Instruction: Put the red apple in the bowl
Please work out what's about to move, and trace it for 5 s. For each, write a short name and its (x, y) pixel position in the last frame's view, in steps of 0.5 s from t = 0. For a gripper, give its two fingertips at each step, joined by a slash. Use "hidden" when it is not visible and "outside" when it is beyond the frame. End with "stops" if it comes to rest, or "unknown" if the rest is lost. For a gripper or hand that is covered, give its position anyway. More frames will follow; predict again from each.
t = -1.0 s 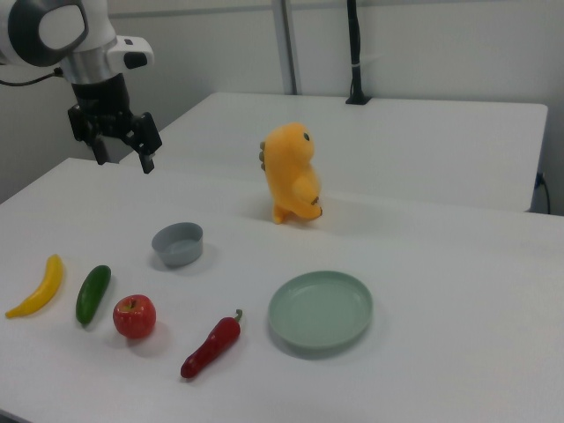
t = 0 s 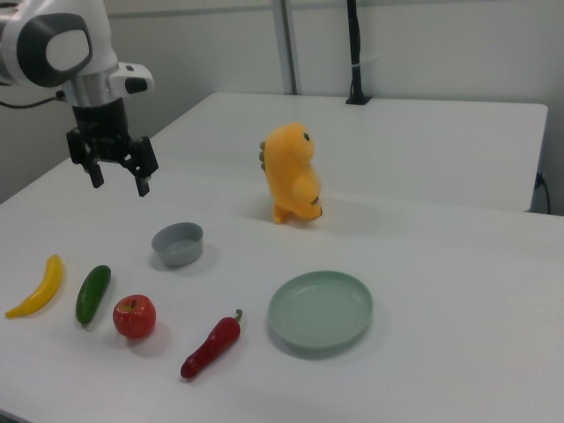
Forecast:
red apple: (135, 317) (135, 317) (135, 317) (135, 317) (134, 317) (134, 317) (133, 314) (131, 302) (144, 260) (160, 230) (172, 224)
black robot gripper: (98, 186)/(144, 195) (101, 222)/(146, 231) (105, 256)/(148, 265) (108, 285)/(151, 294) (111, 296)/(152, 306) (114, 304)/(154, 315) (115, 306)/(154, 318) (115, 292)/(151, 307) (129, 248)/(164, 265) (145, 219)/(180, 235) (158, 213)/(190, 230)

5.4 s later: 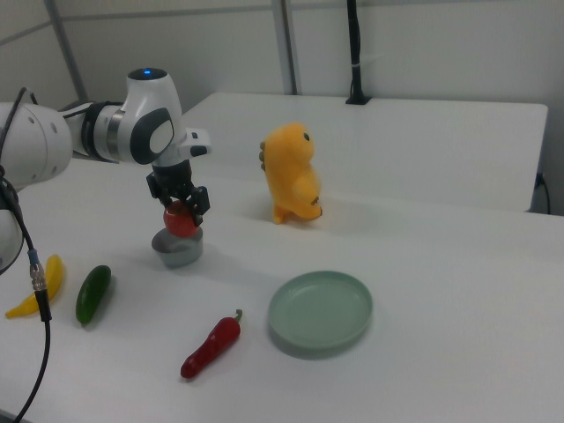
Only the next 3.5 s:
red apple: (182, 219) (181, 227) (180, 235) stops
black robot gripper: (168, 209)/(198, 225) (166, 211)/(197, 226) (163, 213)/(195, 227) (149, 198)/(182, 211) (127, 170)/(161, 184) (111, 149)/(147, 162) (123, 151)/(162, 163) (135, 153)/(177, 165)

